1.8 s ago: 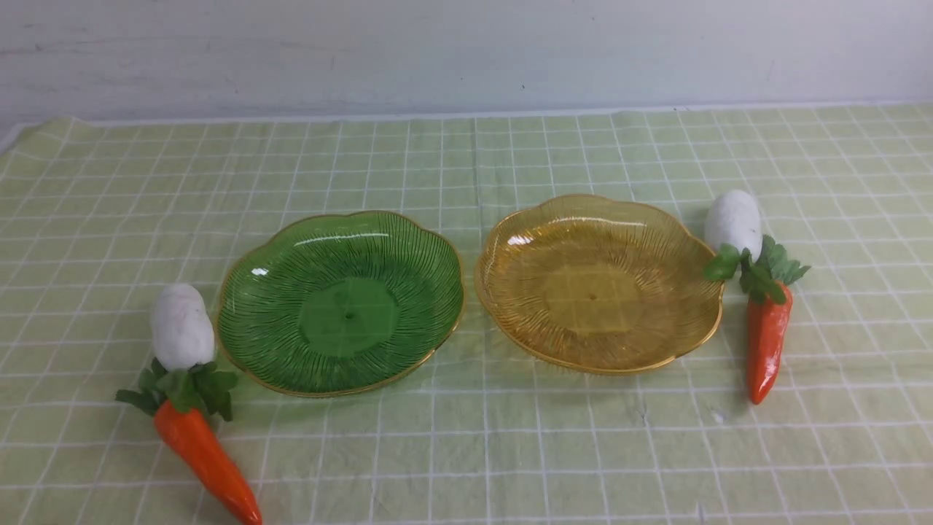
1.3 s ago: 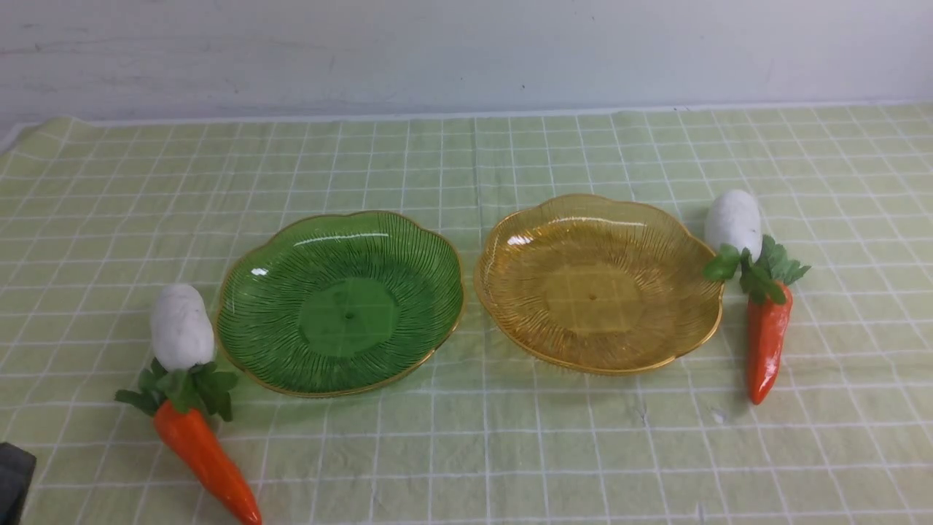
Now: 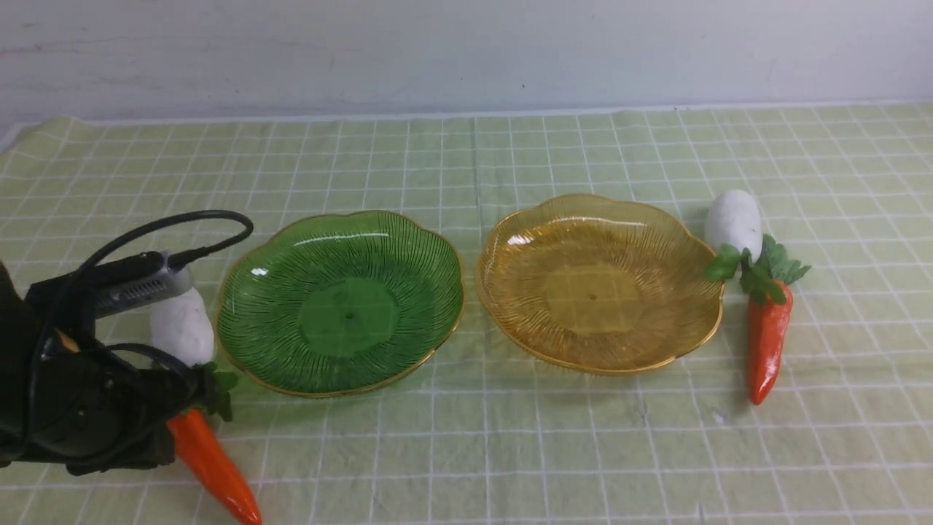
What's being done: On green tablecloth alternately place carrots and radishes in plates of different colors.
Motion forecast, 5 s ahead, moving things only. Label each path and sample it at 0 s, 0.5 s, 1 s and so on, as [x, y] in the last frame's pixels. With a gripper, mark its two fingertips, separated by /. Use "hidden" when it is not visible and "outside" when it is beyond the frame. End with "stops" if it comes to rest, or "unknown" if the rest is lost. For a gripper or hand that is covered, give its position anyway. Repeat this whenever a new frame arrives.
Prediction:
orange carrot with leaves: [198, 449] [198, 451] [222, 431] [280, 340] [333, 278] [352, 305] [353, 303] [349, 303] stops
orange carrot with leaves: [768, 324] [768, 324] [768, 324] [768, 324] [775, 324] [691, 294] [461, 244] [396, 292] [385, 303] stops
white radish with leaves: [187, 341] [187, 342] [188, 347] [188, 347] [188, 347] [188, 347] [188, 347] [188, 347] [172, 339] [254, 284] [482, 212]
white radish with leaves: [733, 233] [733, 233] [734, 233] [735, 233] [736, 233] [746, 241] [767, 257] stops
robot's left gripper: [159, 453]/[166, 451] [178, 470]/[231, 452] [160, 497]/[192, 489] [241, 256]/[270, 254] [322, 288]/[353, 289] [252, 240]/[269, 238] [122, 297]/[122, 297] [108, 314]/[151, 295] [141, 354]/[199, 312] [120, 201]/[168, 177] [497, 184]/[542, 176]
robot's right gripper: outside [928, 324]/[928, 324] [929, 334]/[929, 334] [832, 306]/[876, 311] [757, 342]/[807, 352] [757, 259]/[782, 265] [431, 262]/[453, 264] [390, 272]/[444, 275] [445, 168]/[502, 152] [703, 93]/[728, 90] [765, 203]/[818, 212]

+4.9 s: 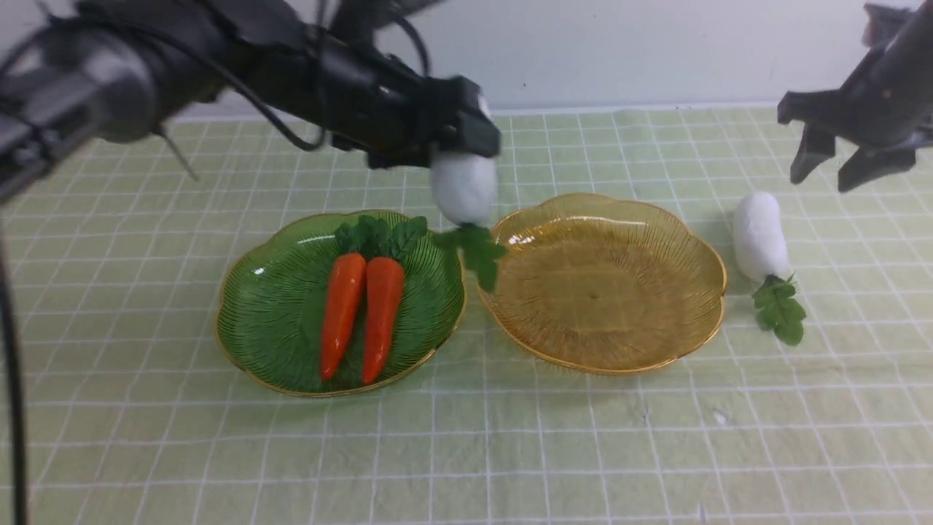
white radish with leaves: [466, 195] [545, 280] [570, 279] [554, 285] stops
white radish with leaves: [767, 257] [777, 264] [764, 168] [640, 249] [621, 271] [638, 270] stops
robot's left gripper: [445, 154]/[490, 143] [514, 242]/[572, 235] [433, 95]/[437, 94] [230, 77]/[230, 77] [108, 309]/[108, 309] [99, 357]/[99, 357] outside outside [39, 506]/[39, 506] outside outside
robot's right gripper: [796, 175]/[836, 182] [744, 247]/[790, 253] [720, 113]/[769, 120] [612, 224]/[668, 227] [843, 130]/[865, 129] outside outside outside stops

